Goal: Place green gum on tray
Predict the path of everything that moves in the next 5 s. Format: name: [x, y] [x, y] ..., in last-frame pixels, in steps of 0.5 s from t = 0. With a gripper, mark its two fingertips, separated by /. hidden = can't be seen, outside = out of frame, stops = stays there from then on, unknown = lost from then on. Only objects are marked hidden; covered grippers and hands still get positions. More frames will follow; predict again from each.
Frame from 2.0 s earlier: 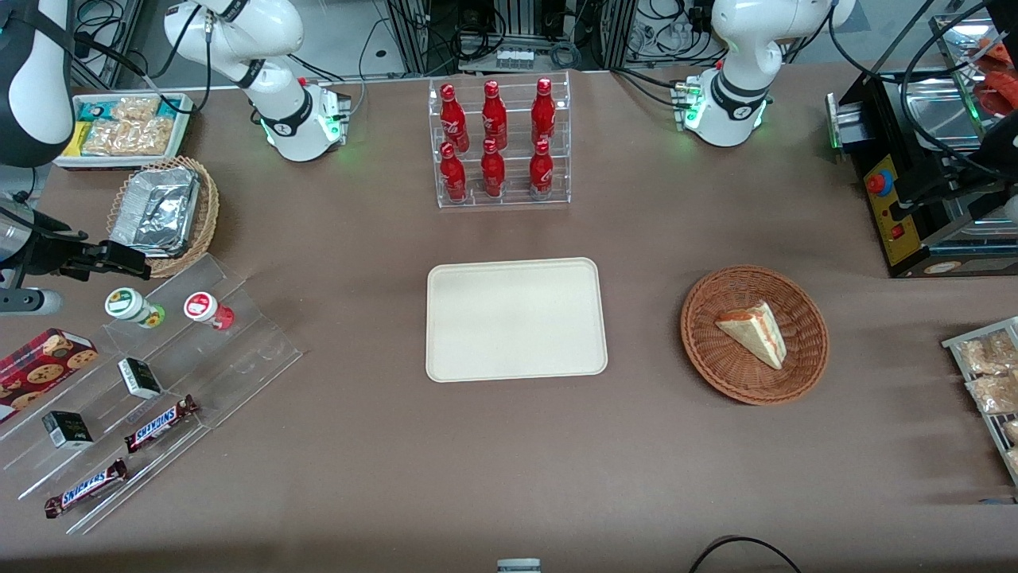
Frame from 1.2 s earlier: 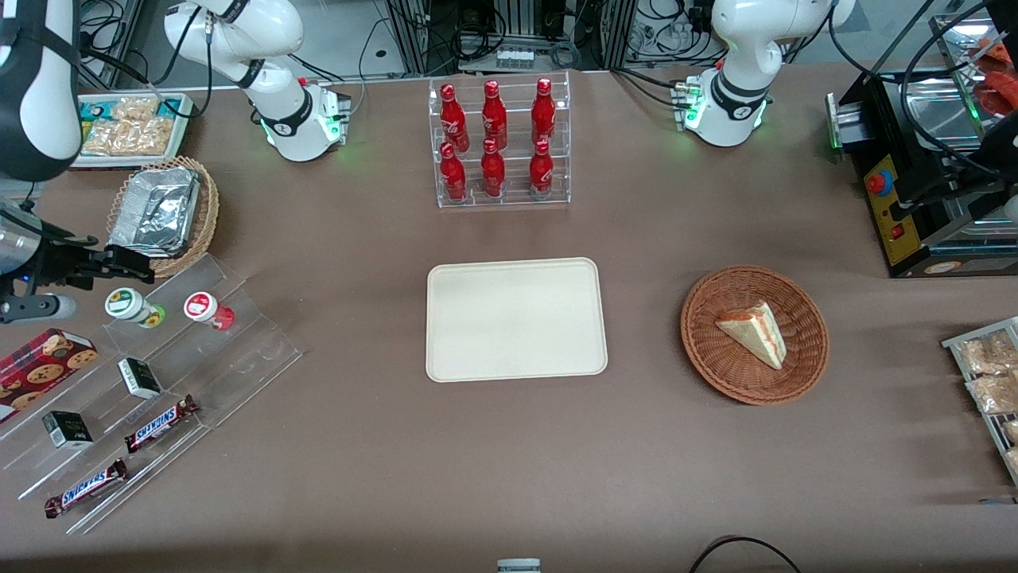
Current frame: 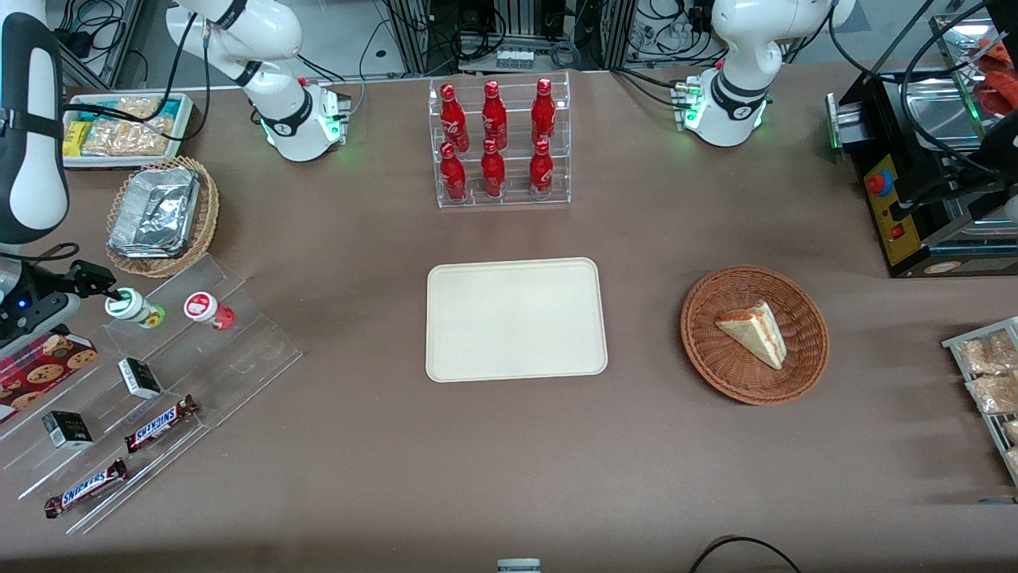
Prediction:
green gum bottle with white lid: [134, 307] [134, 307] [134, 307] [134, 309] [134, 311] [148, 315] [192, 317] [253, 319] [315, 323] hidden hidden
gripper: [70, 330]/[117, 298] [86, 328]/[131, 297] [99, 322]/[142, 293] [115, 317]/[141, 299] [113, 318]/[140, 300] [124, 322]/[153, 303] [166, 323]/[196, 305] [231, 321]/[261, 306] [308, 323]/[338, 312] [369, 320]/[398, 314] [431, 318]/[460, 315]

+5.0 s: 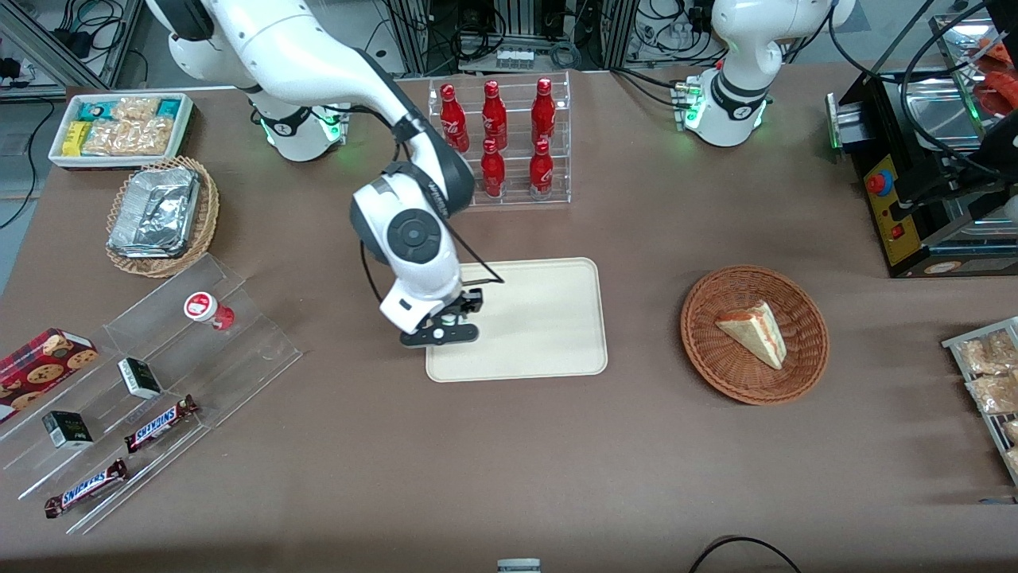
gripper: [436, 317]/[464, 315] [471, 305]/[498, 304] [487, 304]/[513, 304] [487, 305]/[517, 304] [483, 306]/[525, 304] [482, 310]/[524, 306] [472, 308]/[516, 303] [424, 298]/[471, 289] [352, 302]/[403, 287] [264, 309]/[318, 297] [202, 316]/[256, 309]

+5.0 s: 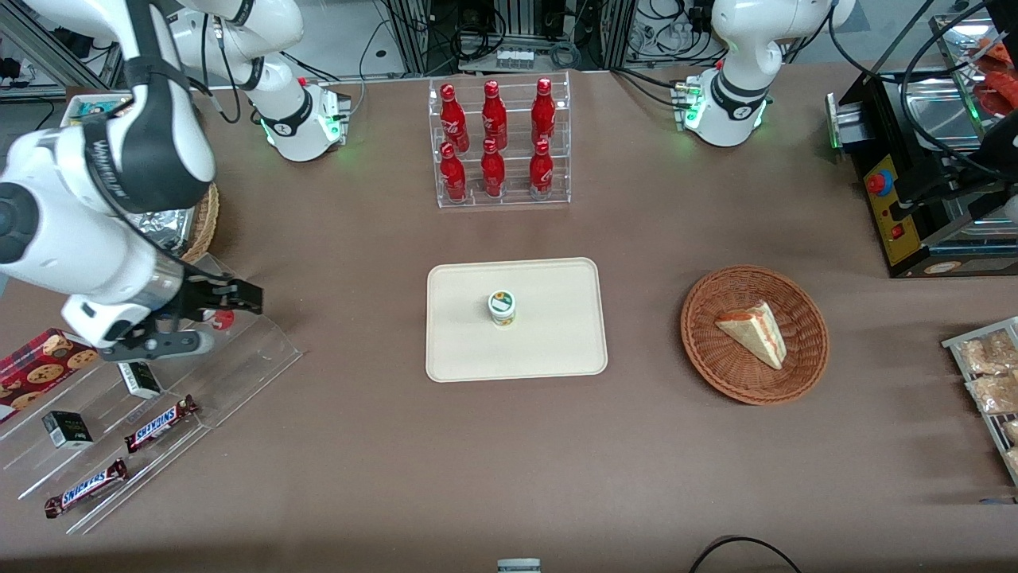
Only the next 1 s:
gripper: [205, 316]/[259, 309] [157, 306]/[210, 302] [124, 290]/[176, 289]

